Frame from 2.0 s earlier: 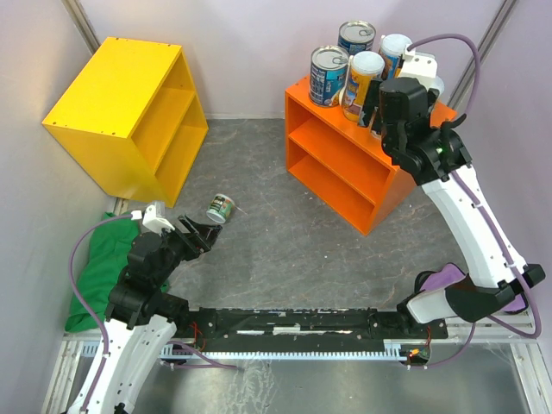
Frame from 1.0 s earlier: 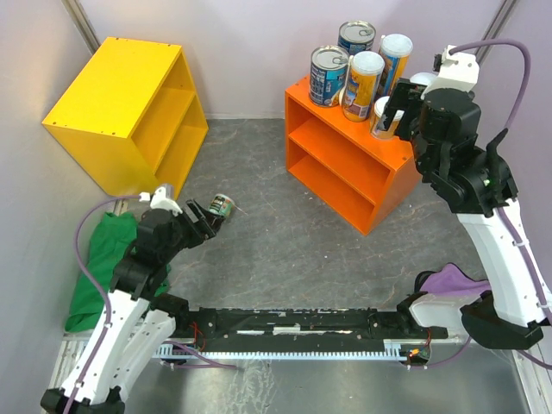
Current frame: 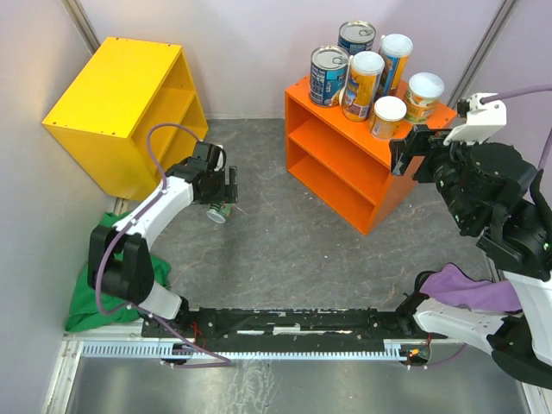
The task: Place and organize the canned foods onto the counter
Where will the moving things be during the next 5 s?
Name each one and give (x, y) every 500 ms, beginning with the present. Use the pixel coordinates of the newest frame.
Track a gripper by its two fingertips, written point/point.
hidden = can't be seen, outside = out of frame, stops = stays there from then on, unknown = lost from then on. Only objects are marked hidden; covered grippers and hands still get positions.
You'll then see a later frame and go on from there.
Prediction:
small green-labelled can: (220, 208) (220, 208) (220, 208) (220, 208) (221, 208) (224, 208) (234, 206) (248, 202) (263, 199) (290, 186) (323, 169)
robot's left gripper: (208, 202)/(234, 201) (210, 199)/(236, 200) (211, 203)/(236, 205) (212, 206)/(237, 208) (215, 205)/(236, 207) (220, 205)/(240, 207) (227, 202)/(246, 203) (237, 196)/(257, 198) (257, 188)/(277, 194) (282, 177)/(303, 188) (315, 152)/(337, 168)
robot's right gripper: (391, 140)/(430, 139) (387, 149)/(425, 147) (384, 151)/(422, 148) (381, 150)/(420, 147) (380, 151)/(418, 148) (379, 151)/(418, 149) (381, 151)/(420, 149) (390, 152)/(430, 150) (396, 153)/(438, 152) (404, 153)/(446, 154) (404, 149)/(448, 152)

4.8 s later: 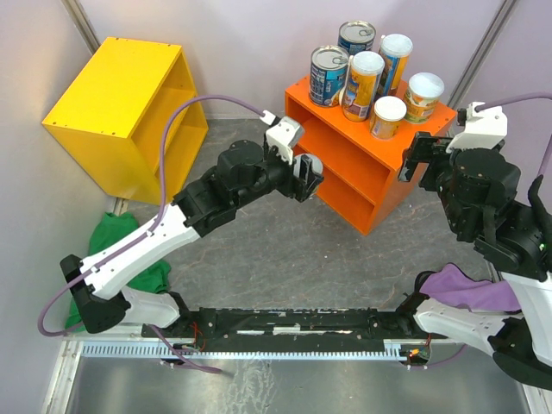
small green-labelled can: (308, 173) (346, 162) (379, 152) (397, 149) (408, 146) (407, 143) (405, 141) (404, 141) stops
robot's left gripper: (301, 161)/(322, 176) (341, 146)/(363, 166) (376, 134)/(398, 157) (391, 136)/(413, 159) (403, 130)/(425, 153) (400, 125)/(421, 146) (398, 124)/(420, 144) (397, 124)/(420, 143) (395, 123)/(421, 143) (394, 117)/(424, 139) (392, 124)/(422, 145)
robot's right gripper: (405, 150)/(448, 153) (406, 143)/(450, 148) (420, 128)/(464, 138) (437, 107)/(478, 123) (469, 86)/(505, 109) (468, 79)/(504, 102) (460, 82)/(495, 104) (458, 82)/(493, 104) (455, 82)/(490, 104) stops

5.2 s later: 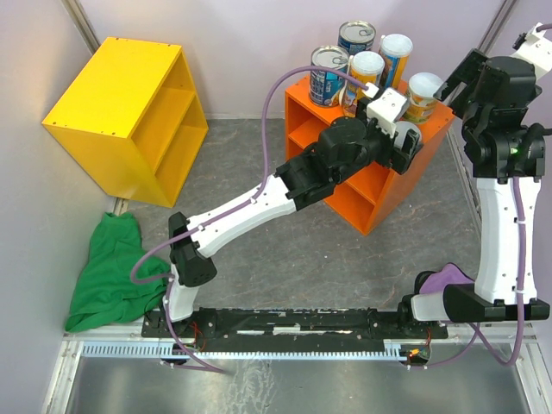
robot's left gripper: (392, 122)/(422, 143) (388, 124)/(419, 145) (370, 127)/(403, 148) (334, 138)/(367, 156) (318, 147)/(350, 164) (314, 149)/(346, 165) (312, 149)/(345, 165) (310, 147)/(343, 163) (307, 145)/(340, 160) (304, 142)/(337, 157) (302, 140)/(335, 155)
robot's right gripper: (453, 84)/(488, 105) (454, 85)/(489, 106) (449, 88)/(483, 108) (426, 98)/(458, 113) (410, 122)/(442, 132) (399, 146)/(431, 153) (389, 156)/(420, 161) (385, 150)/(416, 155) (388, 146)/(414, 150) (392, 143)/(417, 146) (395, 141)/(422, 145)

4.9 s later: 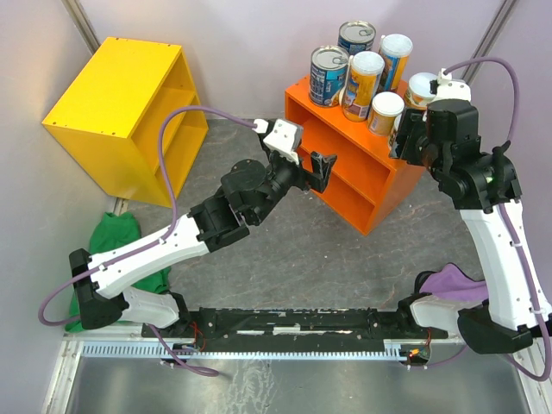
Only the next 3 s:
robot's left gripper: (302, 140)/(335, 155) (296, 138)/(329, 152) (293, 138)/(325, 152) (290, 137)/(322, 151) (287, 136)/(319, 149) (252, 139)/(284, 145) (232, 188)/(261, 190)
robot's right gripper: (395, 141)/(421, 145) (397, 140)/(424, 145) (396, 140)/(424, 144) (395, 139)/(426, 144) (393, 141)/(430, 146) (404, 158)/(442, 164) (410, 201)/(447, 210)

